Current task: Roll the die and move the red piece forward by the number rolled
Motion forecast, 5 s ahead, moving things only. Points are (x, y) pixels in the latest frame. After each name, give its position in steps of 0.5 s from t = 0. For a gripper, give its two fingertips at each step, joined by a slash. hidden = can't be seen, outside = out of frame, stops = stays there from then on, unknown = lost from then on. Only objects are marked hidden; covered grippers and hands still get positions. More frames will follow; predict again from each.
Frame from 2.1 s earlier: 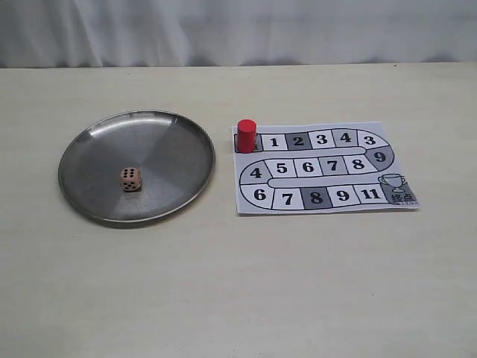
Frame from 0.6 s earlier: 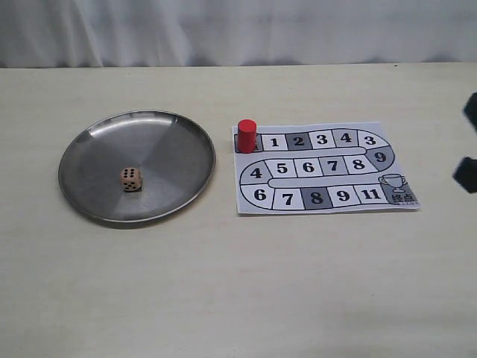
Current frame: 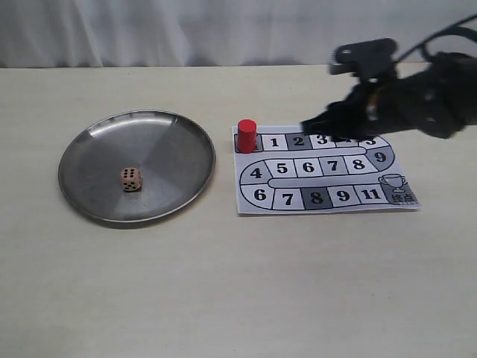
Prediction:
wooden die: (131, 180) hidden hidden hidden (279, 151) (304, 190) (314, 204) (317, 210) stops
robot's right gripper: (329, 124)/(353, 119) (147, 155)/(183, 135) (109, 190)/(141, 169) (124, 119)/(149, 103) (255, 143)/(278, 134) (256, 151)/(307, 131) (308, 101)/(312, 100) (339, 233)/(343, 231) (336, 252)/(340, 251) (335, 250)/(339, 249) (298, 184)/(302, 182)

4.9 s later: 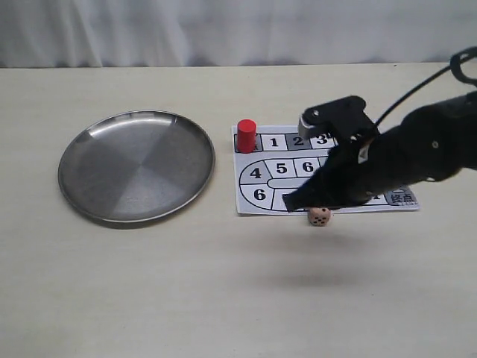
red cylinder game piece: (247, 136) (247, 136) (250, 127) (259, 104) (267, 82) (271, 119) (290, 91) (299, 107) (306, 130) (318, 129) (324, 129)
robot's right gripper: (316, 202)/(320, 201) (228, 142)/(267, 121) (225, 140)/(263, 126) (236, 141)/(255, 135) (248, 81)/(269, 74) (261, 137)/(280, 132) (265, 115)/(284, 108) (287, 138)/(306, 132) (307, 81)/(329, 76) (315, 134)/(335, 129) (313, 138)/(334, 134)

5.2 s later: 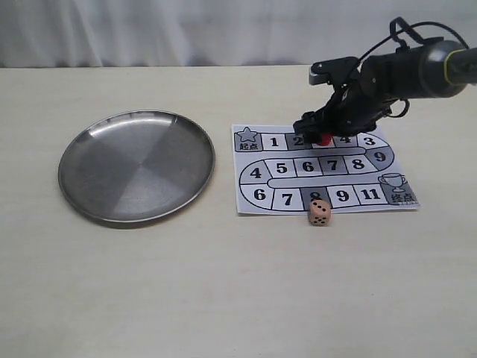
robot's right gripper: (307, 138)/(344, 130) outside (471, 53)/(475, 53) outside outside outside outside outside outside outside outside

